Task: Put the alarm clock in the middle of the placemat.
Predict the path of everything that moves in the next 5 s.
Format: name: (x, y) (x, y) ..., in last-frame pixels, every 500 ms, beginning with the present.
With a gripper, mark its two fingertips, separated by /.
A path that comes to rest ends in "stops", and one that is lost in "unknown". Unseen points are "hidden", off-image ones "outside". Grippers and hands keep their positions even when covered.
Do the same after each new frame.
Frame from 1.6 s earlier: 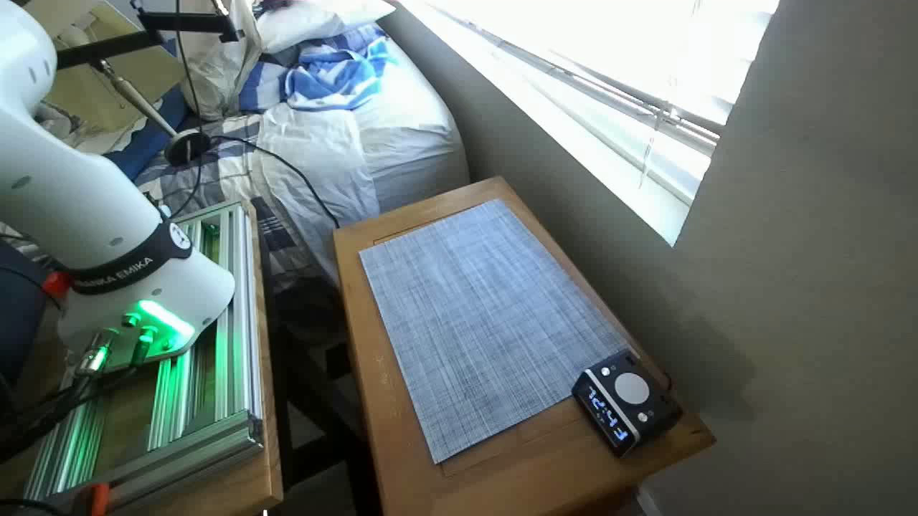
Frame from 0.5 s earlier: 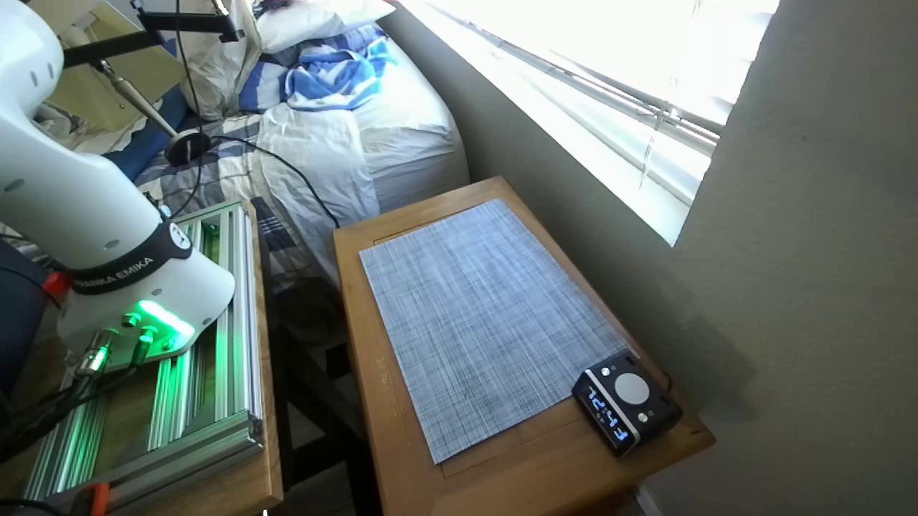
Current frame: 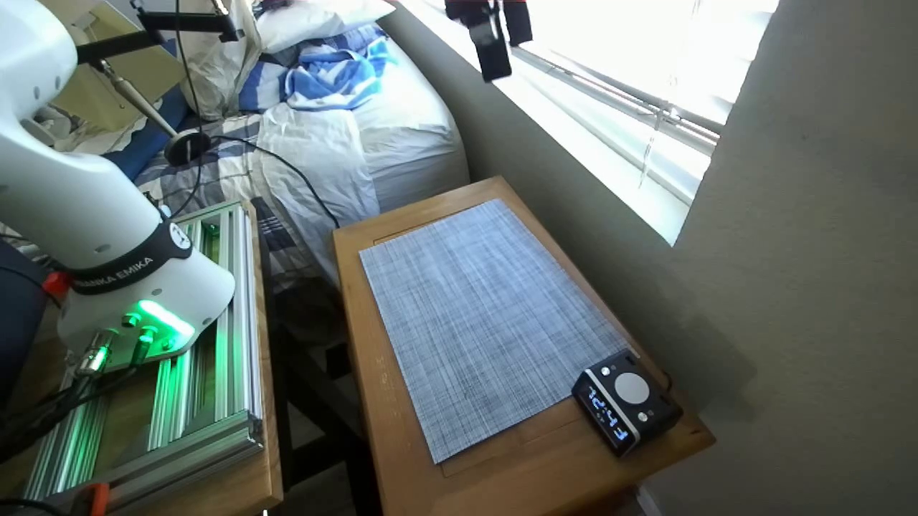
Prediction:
gripper: (506, 80)/(529, 48) (544, 220)/(593, 171) (540, 311)/(601, 268) (538, 314)/(600, 271) (532, 349)/(593, 316) (569, 370)/(625, 338) (597, 385)/(650, 353) (608, 397)/(659, 366) (615, 404)/(664, 373) stops

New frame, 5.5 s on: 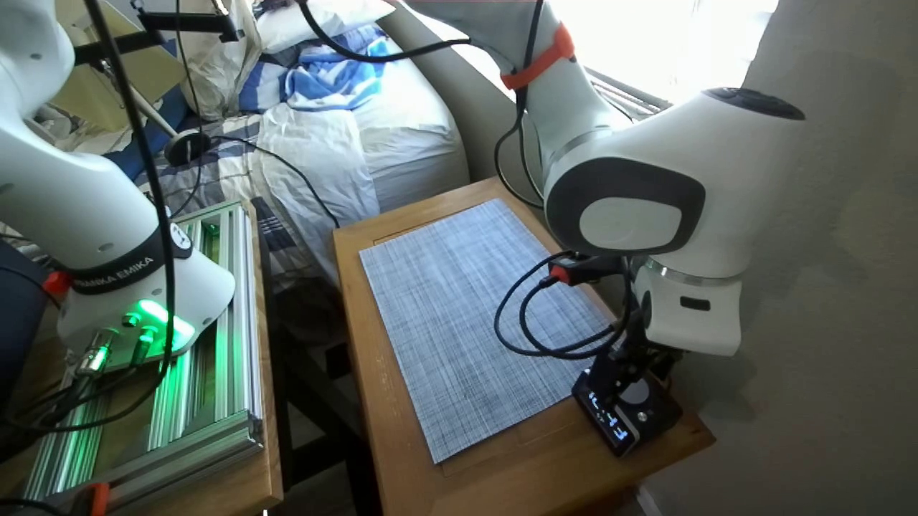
black digital alarm clock: (627, 403) (627, 403) (627, 403) (624, 406) (621, 402) (598, 382) (556, 348) (540, 338) (516, 322) (478, 297) (452, 278)
gripper: (606, 407)/(656, 379) (600, 407)/(650, 380) (594, 408)/(644, 383) (599, 407)/(641, 386) (599, 407)/(640, 386) (575, 385)/(616, 366) (534, 350)/(574, 332) (520, 342)/(560, 324) (494, 323)/(530, 306) (454, 294)/(490, 277) (429, 276)/(467, 261)

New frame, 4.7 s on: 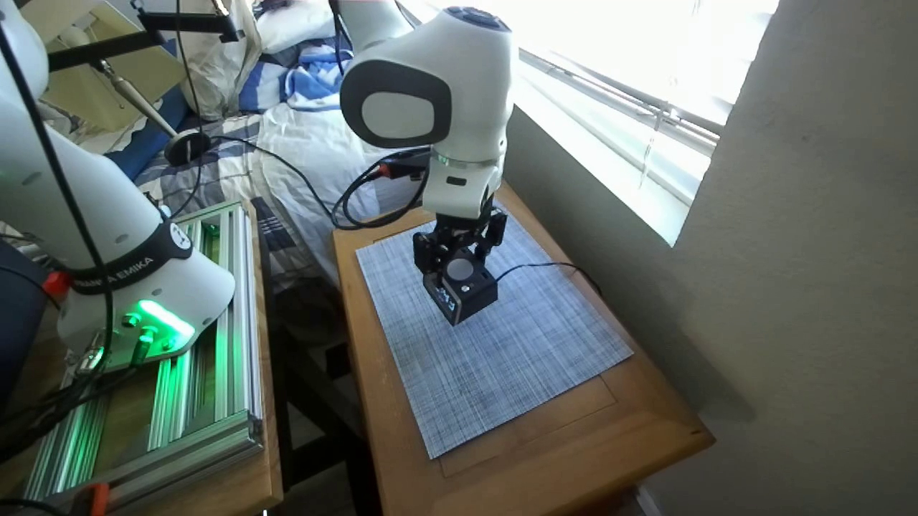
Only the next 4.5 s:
black digital alarm clock: (460, 285) (444, 272) (435, 269) (444, 277) (452, 283) (458, 286) stops
gripper: (439, 284)/(477, 269) (422, 271)/(461, 256) (411, 266)/(448, 253) (424, 279)/(462, 265) (431, 281)/(469, 267) (436, 285)/(473, 271) (442, 286)/(479, 272) (440, 283)/(485, 267) (446, 265)/(492, 247) (449, 242)/(497, 219)

